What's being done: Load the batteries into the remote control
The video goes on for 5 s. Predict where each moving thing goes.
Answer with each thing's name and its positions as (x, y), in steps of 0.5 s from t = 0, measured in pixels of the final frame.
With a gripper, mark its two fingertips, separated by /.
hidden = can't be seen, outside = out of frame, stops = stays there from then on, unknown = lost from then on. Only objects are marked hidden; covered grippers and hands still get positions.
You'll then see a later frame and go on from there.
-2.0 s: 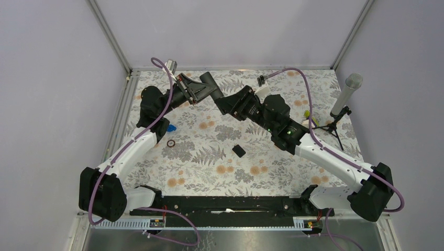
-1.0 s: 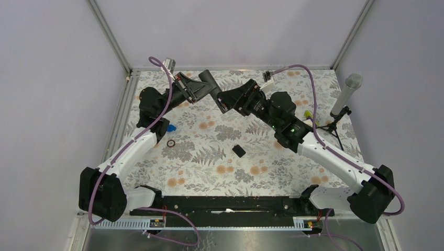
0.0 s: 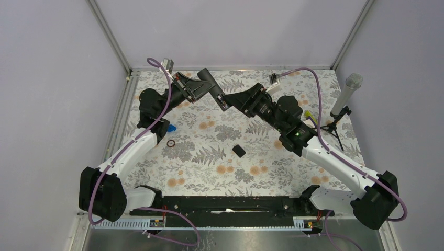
black remote control: (214, 89) (213, 88) (213, 88) (214, 89) (213, 89) (213, 89) (212, 87) (213, 88) (213, 90) (214, 92) (214, 99)
black and orange battery: (222, 103) (221, 101) (221, 101) (221, 102) hidden hidden hidden hidden hidden (220, 106) (219, 112)
robot's left gripper: (215, 83)/(214, 82) (214, 81)/(214, 80) (214, 81)/(214, 81) (214, 83)/(214, 82) (214, 82)/(214, 81) (214, 82)/(214, 81) (214, 81)/(213, 80) (214, 81)/(214, 81) (215, 83)/(214, 82) (214, 87)/(214, 86) (216, 94)/(216, 93)
robot's right gripper: (225, 95)/(230, 99) (225, 97)/(229, 100) (225, 97)/(229, 100) (225, 96)/(232, 102) (218, 93)/(226, 100) (215, 94)/(222, 101) (216, 93)/(220, 99) (217, 95)/(220, 99) (218, 97)/(220, 100) (220, 96)/(228, 99) (221, 115)/(225, 113)

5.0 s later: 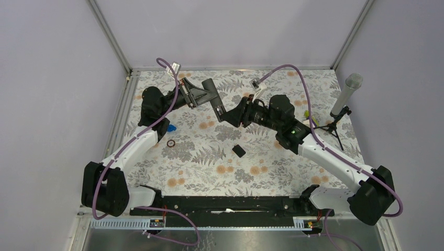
black remote control: (214, 100) (210, 101) (196, 106) (195, 105) (194, 103) (193, 102) (193, 102) (192, 102) (192, 103) (195, 106) (203, 108)
black and orange battery: (219, 113) (215, 114) (202, 118) (201, 117) (200, 115) (199, 114) (199, 114) (198, 114) (199, 115) (201, 118) (208, 121)
black and orange battery: hidden hidden hidden hidden hidden hidden hidden hidden hidden (258, 131) (243, 130)
robot's left gripper: (216, 94)/(217, 93) (211, 95)/(212, 94) (196, 100)/(198, 100) (196, 101)/(198, 100) (194, 97)/(195, 96) (194, 96)/(195, 95) (193, 96)/(194, 95) (192, 97)/(194, 96) (192, 97)/(193, 96) (193, 99)/(194, 99) (202, 103)/(203, 102)
robot's right gripper: (221, 116)/(225, 113) (225, 113)/(238, 109) (260, 116)/(277, 115) (278, 127)/(295, 126) (278, 127)/(292, 127) (282, 128)/(291, 128) (284, 129)/(289, 129) (280, 130)/(287, 130) (282, 130)/(284, 129) (250, 125)/(251, 125) (239, 126)/(239, 124)

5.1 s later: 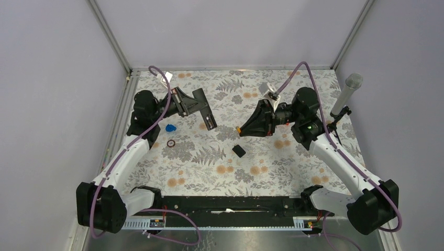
black remote control: (205, 109) (210, 109) (210, 109) (210, 110) (211, 110) (214, 110) (212, 115) stops
black and orange battery: (239, 130) (235, 135) (237, 143) (237, 140) (230, 125) (228, 114) hidden hidden (219, 123) stops
robot's left gripper: (206, 103)/(207, 103) (211, 103)/(212, 103) (211, 103)/(212, 103) (212, 104)/(213, 104) (212, 104)/(213, 103) (214, 105)/(215, 104) (214, 110)/(215, 109) stops
robot's right gripper: (239, 133)/(238, 132) (236, 138)/(235, 136) (239, 148)/(238, 146) (240, 150)/(239, 148) (229, 116)/(229, 115) (225, 120)/(227, 119) (221, 128)/(222, 127) stops

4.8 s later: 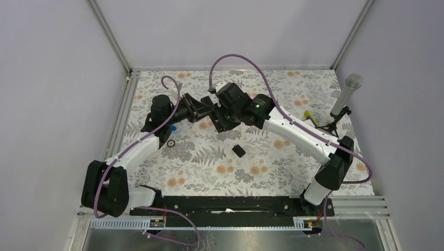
black remote control: (212, 114) (212, 114) (211, 114) (210, 114) (210, 114) (210, 114) (209, 114) (208, 113) (207, 113) (206, 110) (205, 107)
black and orange battery: (216, 125) (216, 125) (216, 125) (216, 125) (215, 125) (215, 125) (215, 125) (214, 124) (213, 124) (212, 121) (211, 118)
robot's left gripper: (214, 109)/(215, 108) (213, 109)/(213, 107) (212, 109)/(213, 108) (211, 109)/(212, 107) (211, 109)/(212, 108) (211, 108)/(211, 107) (210, 108)/(211, 107) (210, 108)/(210, 106) (209, 107)/(209, 106) (206, 104)/(206, 103) (205, 101)/(205, 100)
robot's right gripper: (221, 126)/(224, 124) (222, 125)/(223, 124) (221, 126)/(222, 125) (220, 126)/(223, 125) (217, 126)/(222, 123) (218, 122)/(224, 119) (219, 119)/(221, 118) (217, 121)/(218, 121) (215, 120)/(216, 120) (213, 116)/(220, 114) (215, 118)/(228, 120)

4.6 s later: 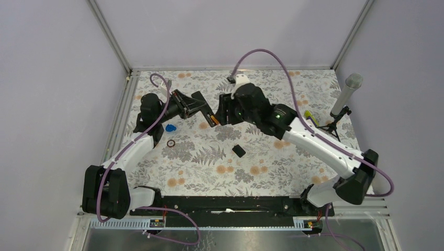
black remote control: (205, 109) (204, 106) (204, 104) (203, 104) (202, 103) (201, 102) (199, 102) (204, 106) stops
black and orange battery: (212, 121) (210, 117) (210, 114) (209, 112) (209, 112) (207, 111) (206, 110) hidden (211, 118) (210, 115) (210, 113)
black and orange battery: (214, 119) (213, 115) (213, 113) (212, 111) (211, 111) (210, 110) (208, 108) hidden (213, 116) (212, 113) (212, 112)
robot's left gripper: (205, 104)/(206, 102) (205, 100)/(205, 99) (204, 98)/(204, 97) (203, 98)/(203, 97) (203, 98)/(202, 96) (201, 97)/(201, 95) (200, 97)/(199, 95) (205, 102)/(204, 100) (205, 103)/(204, 101) (205, 101)/(204, 99) (205, 99)/(204, 97)
robot's right gripper: (215, 116)/(227, 113) (214, 118)/(225, 120) (212, 111)/(219, 115) (213, 111)/(218, 114) (213, 111)/(215, 113) (211, 109)/(214, 112) (209, 108)/(213, 110) (206, 109)/(212, 112) (209, 108)/(218, 113) (211, 114)/(218, 116) (210, 113)/(213, 113)

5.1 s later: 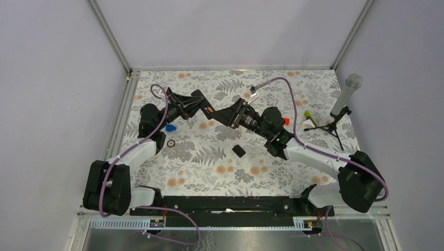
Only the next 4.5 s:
black and orange battery: (210, 112) (209, 112) (209, 113) (208, 113) (208, 115) (208, 117) (208, 118) (208, 120) (206, 122) (202, 123)
black and orange battery: (212, 111) (211, 111) (211, 112) (210, 112) (210, 113) (210, 115) (210, 117) (210, 119) (209, 121) (204, 122)
robot's right gripper: (210, 113)/(212, 114) (208, 112)/(211, 113) (209, 111)/(211, 112) (209, 112)/(210, 113) (207, 111)/(211, 113) (207, 113)/(209, 114) (206, 113)/(208, 115) (208, 115)/(211, 116) (207, 117)/(213, 117) (227, 121)/(240, 116)

